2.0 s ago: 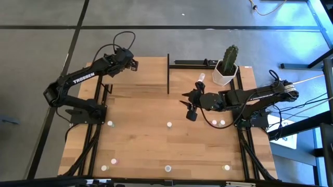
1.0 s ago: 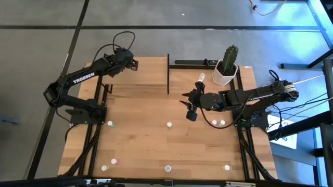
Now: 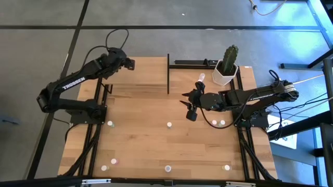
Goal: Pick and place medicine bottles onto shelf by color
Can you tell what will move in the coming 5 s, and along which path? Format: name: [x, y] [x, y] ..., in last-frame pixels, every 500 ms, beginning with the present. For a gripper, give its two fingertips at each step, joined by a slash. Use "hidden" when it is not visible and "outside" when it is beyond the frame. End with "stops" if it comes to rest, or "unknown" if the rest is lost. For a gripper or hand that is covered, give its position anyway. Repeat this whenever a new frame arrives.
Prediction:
robot's left gripper: [120, 57]/[127, 58] [124, 62]/[130, 68] [134, 85]/[135, 94] [130, 101]/[130, 110] [129, 104]/[130, 112] stops
robot's right gripper: [180, 101]/[182, 95] [180, 101]/[182, 95] [180, 101]/[182, 95] [180, 101]/[182, 95] [178, 110]/[179, 104] [176, 121]/[175, 114] [173, 128]/[171, 119] [170, 130]/[168, 121] [169, 130]/[168, 122] [169, 127]/[168, 124] [164, 124]/[164, 121]

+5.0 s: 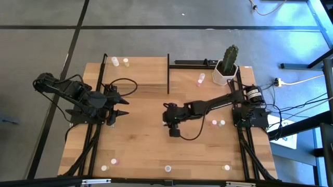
white-capped blue medicine bottle: [165, 123] [158, 103] [158, 86] [158, 75] [158, 74] [160, 69] [162, 63] stops
robot's left gripper: [129, 104]/[129, 113] [129, 104]/[129, 113] [129, 98]/[131, 106] [133, 94]/[136, 103] [137, 86]/[141, 94] [138, 83]/[142, 91] [138, 83]/[142, 91] [138, 83]/[142, 91] [138, 83]/[142, 91] [136, 79]/[141, 86] [135, 77]/[140, 85]
robot's right gripper: [164, 124]/[164, 121] [156, 103]/[157, 99] [156, 77]/[157, 73] [156, 75]/[157, 71] [155, 79]/[156, 74] [158, 68]/[159, 64] [161, 64]/[162, 60] stops

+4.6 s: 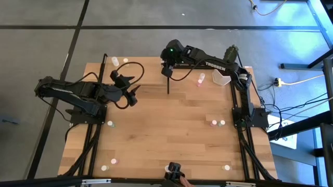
robot's left gripper: [135, 78]/[140, 85] [135, 77]/[140, 85] [135, 77]/[140, 85] [135, 77]/[140, 85] [135, 77]/[140, 85] [135, 77]/[140, 85] [134, 78]/[140, 85] [129, 87]/[134, 95] [125, 114]/[126, 121] [115, 137]/[114, 146] [113, 155]/[111, 164]
robot's right gripper: [162, 63]/[163, 60] [162, 64]/[163, 60] [162, 64]/[163, 60] [162, 64]/[163, 59] [161, 64]/[163, 59] [161, 63]/[163, 59] [162, 60]/[164, 56] [162, 78]/[162, 72] [164, 96]/[162, 90] [165, 113]/[163, 107] [164, 116]/[161, 109]

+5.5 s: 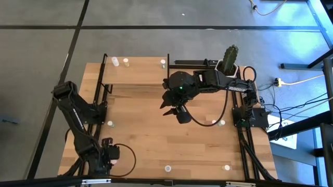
white-capped pink medicine bottle: [114, 162] [114, 162] [114, 161] [114, 161] [117, 157] [124, 138] hidden hidden hidden hidden hidden
robot's left gripper: [114, 156]/[113, 165] [114, 157]/[113, 166] [115, 156]/[115, 165] [115, 157]/[115, 164] [116, 158]/[116, 161] [121, 138]/[122, 141] [135, 115]/[136, 118] [144, 110]/[145, 113] stops
robot's right gripper: [163, 115]/[161, 109] [163, 115]/[161, 109] [163, 115]/[161, 109] [163, 115]/[161, 109] [165, 115]/[162, 108] [170, 108]/[167, 102] [169, 105]/[167, 98] [168, 98]/[167, 91] [168, 93]/[167, 86] stops

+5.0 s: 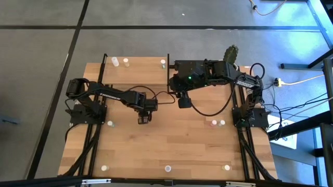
robot's left gripper: [146, 108]/[146, 113] [145, 111]/[146, 115] [144, 105]/[145, 110] [136, 99]/[137, 103] [133, 101]/[134, 106] stops
robot's right gripper: [168, 93]/[167, 86] [168, 93]/[167, 86] [169, 94]/[168, 87] [160, 101]/[159, 92] [150, 112]/[147, 105] [147, 117]/[144, 110] [145, 116]/[142, 109] [145, 117]/[142, 110] [146, 118]/[144, 111] [146, 114]/[145, 111] [147, 113]/[147, 110]

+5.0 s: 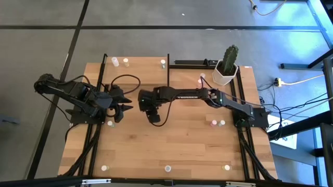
white-capped pink medicine bottle: hidden hidden [149, 87] [152, 68] [153, 61] hidden hidden hidden hidden hidden [152, 65]
robot's left gripper: [132, 102]/[133, 107] [131, 102]/[133, 107] [131, 102]/[133, 107] [131, 100]/[133, 105] [131, 99]/[133, 103] [131, 99]/[133, 103] [131, 98]/[133, 102] [131, 98]/[133, 102] [131, 92]/[133, 97] stops
robot's right gripper: [147, 113]/[147, 110] [147, 107]/[147, 103] [148, 87]/[149, 83] [150, 69]/[151, 65] [148, 63]/[149, 59] [148, 65]/[149, 62] [149, 65]/[150, 61] [148, 65]/[149, 62] stops

